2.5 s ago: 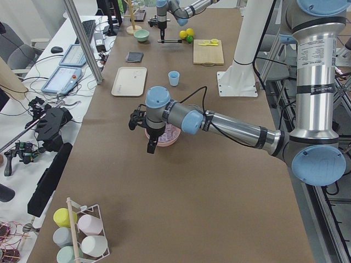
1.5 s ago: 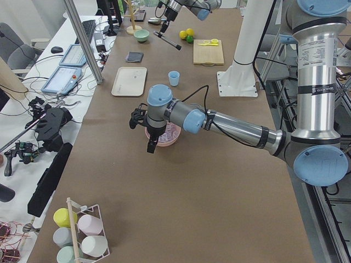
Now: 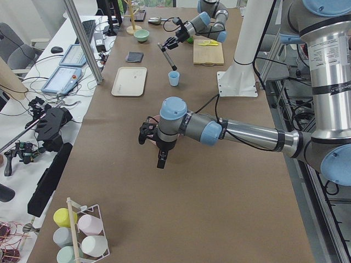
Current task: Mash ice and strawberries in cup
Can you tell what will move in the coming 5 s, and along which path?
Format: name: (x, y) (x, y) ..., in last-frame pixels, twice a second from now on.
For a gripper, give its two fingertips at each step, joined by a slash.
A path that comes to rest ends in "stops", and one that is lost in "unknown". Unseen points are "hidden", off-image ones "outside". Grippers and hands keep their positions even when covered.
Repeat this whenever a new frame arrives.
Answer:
steel muddler with black tip: (167, 56) (166, 59) (167, 64) (168, 68) (168, 67) (167, 64) (166, 61) (165, 56) (163, 51) (163, 46) (164, 42)
robot's left gripper: (160, 166)/(164, 149) (160, 167)/(164, 150) (160, 167)/(163, 150) (160, 166)/(163, 149) (160, 167)/(163, 150) (160, 167)/(163, 150) (161, 167)/(165, 150) (161, 168)/(165, 150) (163, 168)/(166, 151) (166, 171)/(169, 153) (167, 174)/(170, 157)
robot's right gripper: (161, 50)/(160, 49) (160, 54)/(159, 52) (159, 57)/(158, 56) (161, 62)/(160, 61) (162, 63)/(161, 61) (161, 56)/(160, 55) (160, 60)/(159, 58) (160, 64)/(159, 62) (159, 59)/(157, 57) (154, 42)/(153, 40) (155, 39)/(154, 37)

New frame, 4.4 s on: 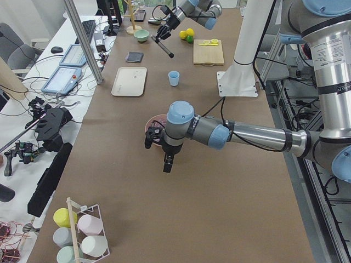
steel muddler with black tip: (162, 47) (164, 43) (165, 40) (168, 41) (169, 42) stops
robot's left gripper: (165, 170)/(168, 153) (166, 174)/(169, 156) (168, 176)/(171, 159) (165, 180)/(169, 162) (164, 181)/(167, 163) (162, 179)/(166, 161) (160, 180)/(164, 162) (151, 188)/(155, 169) (140, 203)/(145, 181) (148, 205)/(151, 183) (151, 202)/(153, 181)
robot's right gripper: (155, 45)/(154, 44) (154, 39)/(153, 37) (158, 39)/(158, 38) (161, 42)/(161, 41) (163, 44)/(163, 42) (164, 45)/(164, 44) (162, 41)/(162, 36) (161, 25)/(161, 21) (171, 10)/(170, 6) (177, 9)/(176, 5) (177, 9)/(175, 5)

